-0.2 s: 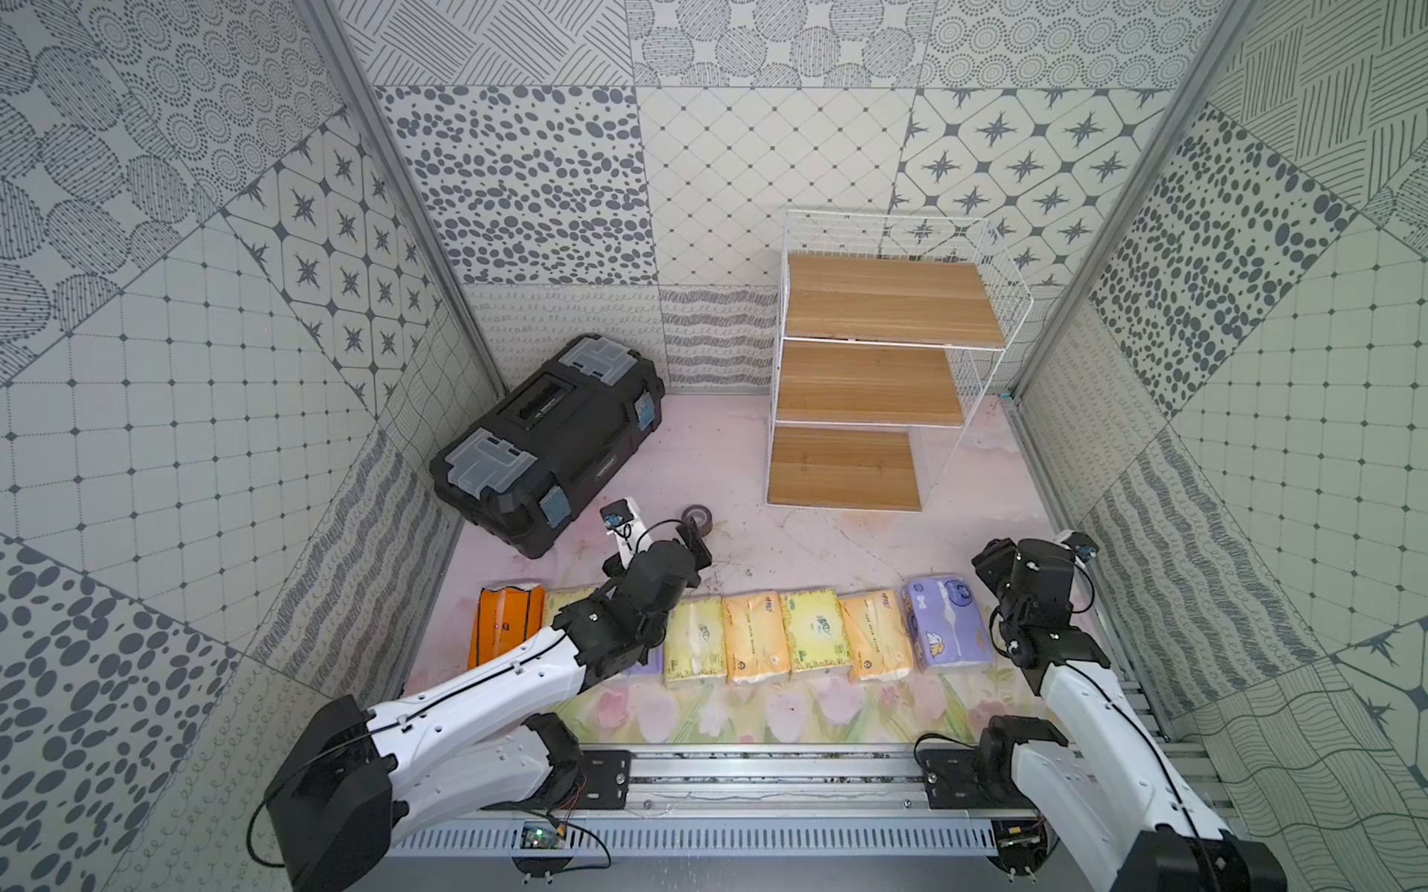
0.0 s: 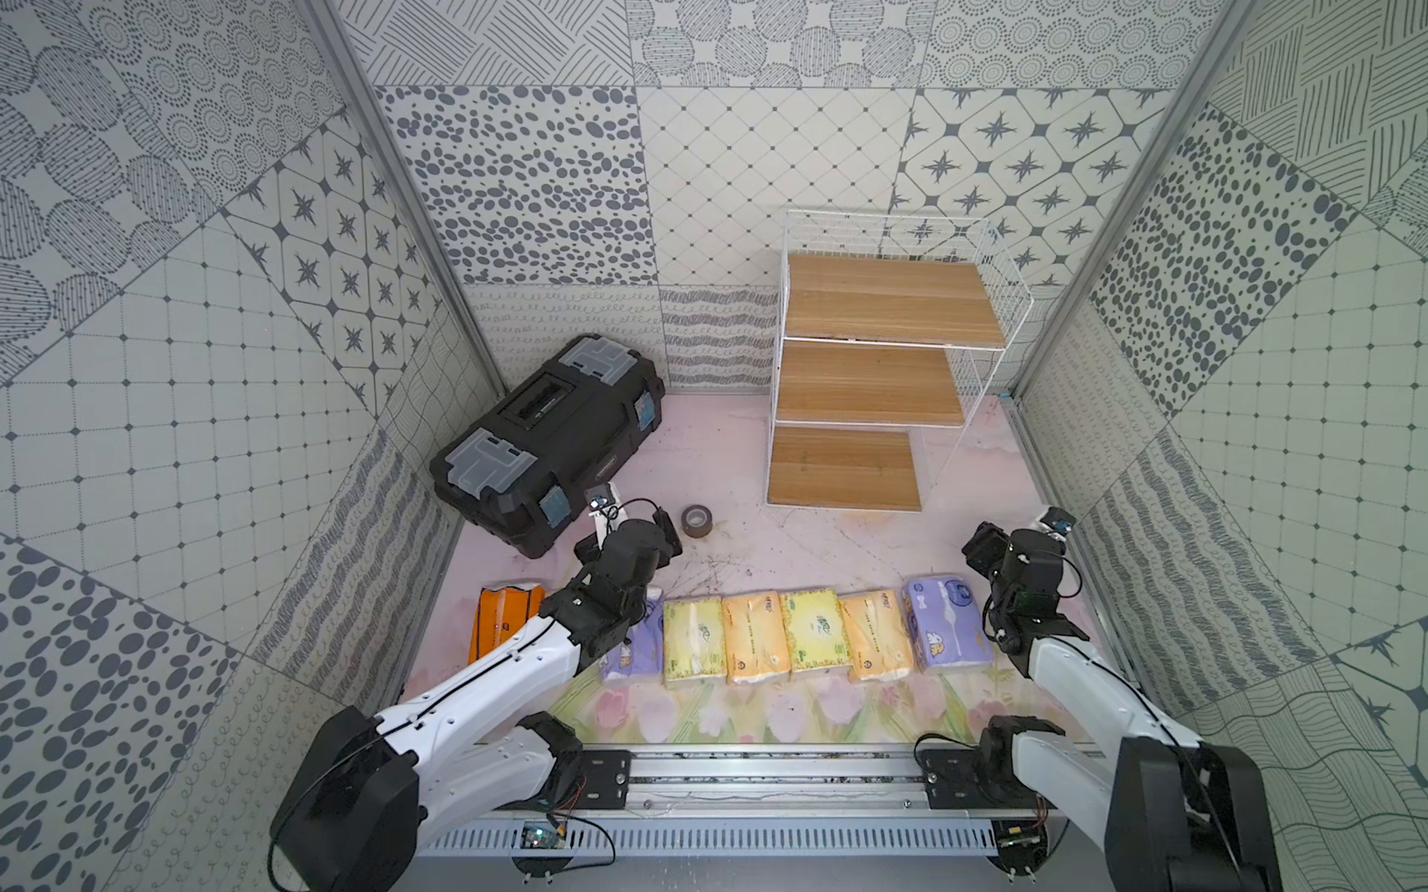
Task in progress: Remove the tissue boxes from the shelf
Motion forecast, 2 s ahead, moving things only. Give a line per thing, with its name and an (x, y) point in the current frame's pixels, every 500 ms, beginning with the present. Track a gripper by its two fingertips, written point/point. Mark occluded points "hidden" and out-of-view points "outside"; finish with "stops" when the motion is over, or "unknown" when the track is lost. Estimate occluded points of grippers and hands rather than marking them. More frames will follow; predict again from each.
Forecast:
robot's left gripper: (604, 531)/(660, 512) (562, 536)/(618, 521) (569, 542)/(622, 535) (573, 525)/(626, 519) unknown
robot's right gripper: (982, 524)/(1016, 547) (925, 518)/(964, 523) (928, 511)/(972, 516) (924, 510)/(976, 517) unknown

